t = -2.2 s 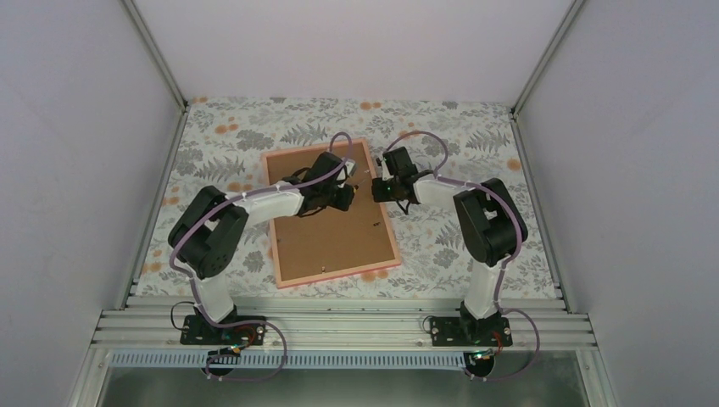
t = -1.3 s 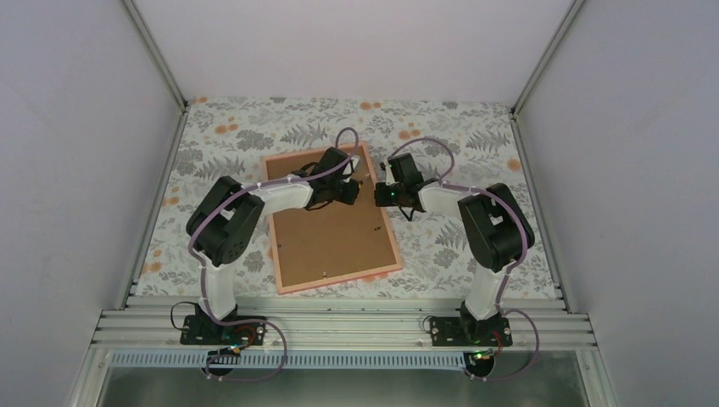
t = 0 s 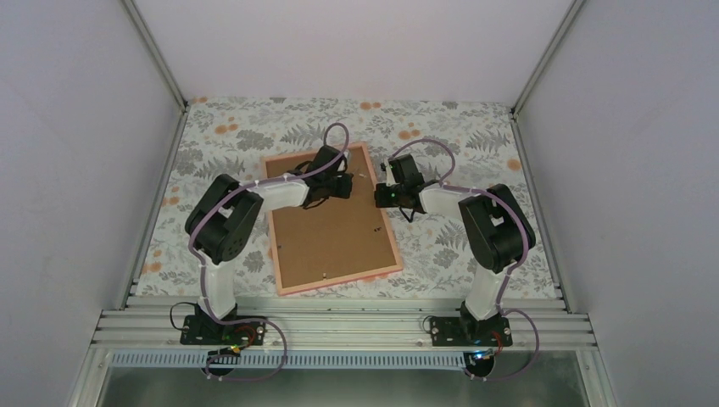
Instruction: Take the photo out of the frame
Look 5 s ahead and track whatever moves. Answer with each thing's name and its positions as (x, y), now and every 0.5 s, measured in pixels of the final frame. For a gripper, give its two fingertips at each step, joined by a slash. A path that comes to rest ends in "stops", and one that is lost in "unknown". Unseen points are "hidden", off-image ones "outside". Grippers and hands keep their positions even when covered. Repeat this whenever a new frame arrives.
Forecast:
pink wooden picture frame: (327, 215) (327, 216) (327, 217) (328, 218) (347, 214) (372, 200) (371, 199) (369, 200) (360, 199) (341, 182) (339, 181)
yellow and black screwdriver: (352, 177) (353, 181) (351, 184) (345, 187) (330, 183) (318, 192) (318, 195) (318, 197) (316, 198) (308, 199) (306, 201)
robot's left gripper: (346, 184)/(350, 184) (348, 189)/(351, 189) (346, 192)/(349, 193) (340, 194)/(343, 195) (324, 190)/(328, 191) (313, 199)/(317, 199) (313, 201)/(317, 201) (314, 203)/(319, 203) (312, 204)/(316, 205) (304, 205)/(308, 206) (301, 207)/(305, 208)
robot's right gripper: (375, 196)/(377, 196) (375, 197)/(377, 197) (375, 198)/(377, 198) (376, 198)/(378, 198) (399, 204)/(400, 204) (422, 205)/(426, 208) (409, 214)/(424, 222) (390, 245)/(408, 249) (362, 257)/(381, 257) (319, 244)/(338, 242) (347, 207)/(367, 204)

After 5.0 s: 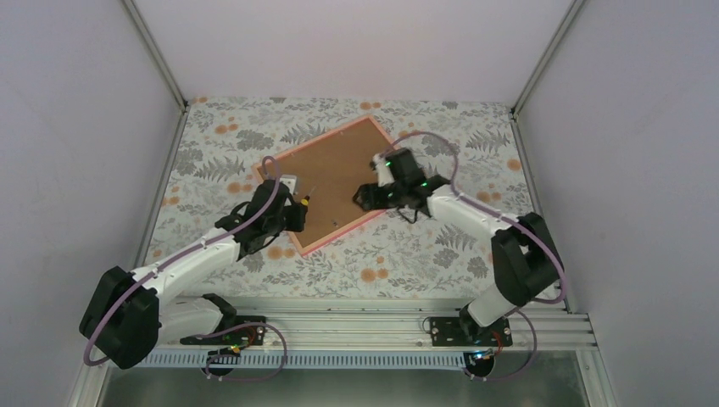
pink wooden picture frame: (339, 181) (339, 181) (338, 182) (328, 188) (312, 198) (301, 203) stops
yellow and black screwdriver: (306, 201) (310, 204) (315, 204) (320, 206) (327, 211) (333, 215) (339, 215) (348, 218) (351, 217) stops
robot's left gripper: (301, 208)/(305, 208) (305, 212)/(309, 212) (310, 210)/(314, 211) (315, 212)/(318, 212) (324, 217)/(328, 218) (329, 221)/(333, 222) (334, 220)/(338, 221) (344, 223)/(347, 225) (347, 226)/(351, 227) (350, 224)/(354, 225) (351, 221)/(355, 222)
robot's right gripper: (354, 200)/(374, 197) (400, 164)/(419, 166) (399, 168)/(416, 170) (392, 186)/(407, 187) (374, 213)/(389, 212) (368, 221)/(382, 219) (372, 222)/(382, 221) (371, 219)/(377, 218) stops

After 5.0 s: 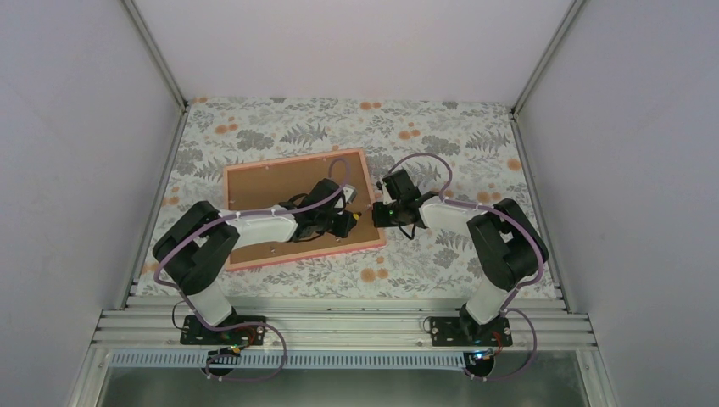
yellow and black screwdriver: (356, 216) (357, 215) (356, 214) (344, 204) (337, 196) (341, 199) (344, 203) (347, 207) (345, 209) (342, 209) (335, 202)
robot's left gripper: (351, 221)/(354, 222) (352, 220)/(355, 221) (351, 220)/(355, 220) (351, 218)/(354, 219) (331, 204)/(335, 203) (341, 206)/(345, 207) (342, 210)/(346, 212) (343, 213)/(346, 214) (341, 214)/(345, 216) (338, 216)/(342, 217) (329, 208)/(333, 209)

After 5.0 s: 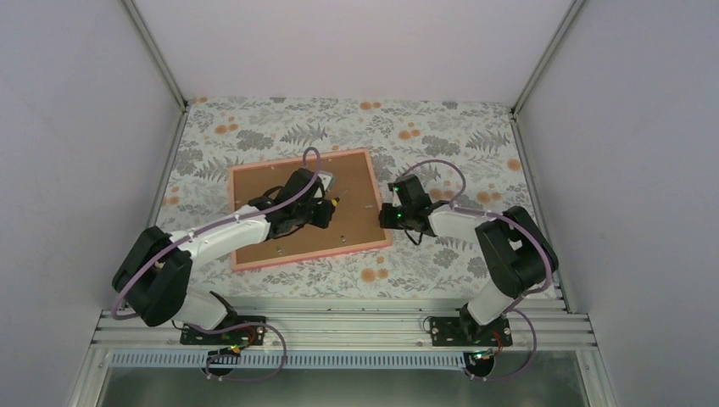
pink wooden picture frame: (306, 208) (344, 194) (362, 187) (351, 187) (331, 181) (323, 177) (322, 177) (321, 178) (320, 179) (308, 192) (299, 201)
yellow and black screwdriver: (335, 202) (326, 199) (321, 197) (319, 199) (315, 198) (310, 197) (309, 198) (311, 200) (313, 202) (322, 208) (329, 214)
robot's left gripper: (329, 208)/(333, 209) (318, 204)/(322, 205) (315, 203)/(319, 204) (315, 204)/(319, 205) (310, 205)/(315, 205) (304, 204)/(308, 204) (304, 204)/(308, 205) (305, 206)/(309, 207) (309, 208)/(313, 209) (316, 213)/(320, 214) (324, 220)/(328, 221)
robot's right gripper: (381, 216)/(383, 216) (419, 221)/(420, 221) (412, 222)/(422, 226) (391, 237)/(405, 239) (353, 246)/(368, 245) (333, 243)/(348, 240) (372, 189)/(388, 188) (386, 171)/(401, 172) (382, 182)/(395, 182) (370, 211)/(382, 210) (356, 232)/(367, 230)

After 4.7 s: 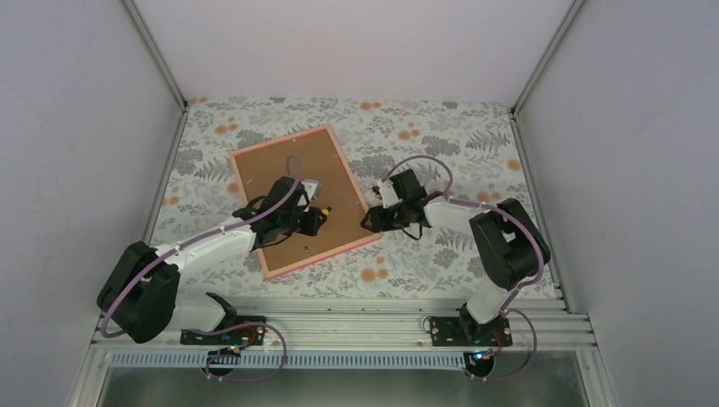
pink wooden picture frame: (302, 198) (298, 202) (298, 202) (297, 202) (297, 202) (296, 202) (295, 201) (294, 202) (291, 203) stops
yellow and black screwdriver: (326, 211) (331, 217) (335, 221) (338, 222) (340, 221) (340, 220) (340, 219) (340, 219) (337, 219) (328, 212) (310, 197)
robot's left gripper: (321, 217)/(325, 218) (327, 224)/(330, 225) (330, 228)/(334, 229) (333, 228)/(337, 229) (335, 227)/(339, 228) (335, 225)/(339, 226) (335, 225)/(339, 225) (335, 224)/(339, 224) (331, 224)/(335, 224) (324, 218)/(328, 218) (308, 204)/(312, 204)
robot's right gripper: (361, 225)/(373, 223) (360, 227)/(371, 225) (355, 222)/(365, 221) (358, 222)/(362, 221) (358, 222)/(360, 221) (358, 221)/(360, 220) (358, 219)/(359, 219) (357, 218)/(358, 218) (352, 220)/(354, 219) stops

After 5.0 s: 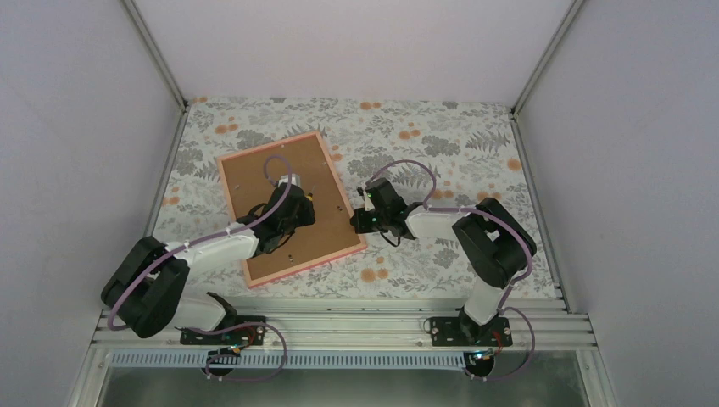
yellow and black screwdriver: (309, 197) (326, 208) (328, 210) (328, 212) (329, 214) (329, 214) (328, 211) (328, 211) (328, 213) stops
robot's left gripper: (307, 205)/(311, 204) (322, 214)/(326, 214) (324, 218)/(328, 218) (323, 219)/(327, 220) (323, 221)/(327, 222) (322, 221)/(326, 222) (323, 215)/(327, 216) (322, 218)/(326, 219) (323, 219)/(327, 220) (322, 221)/(326, 222) (320, 224)/(324, 225)

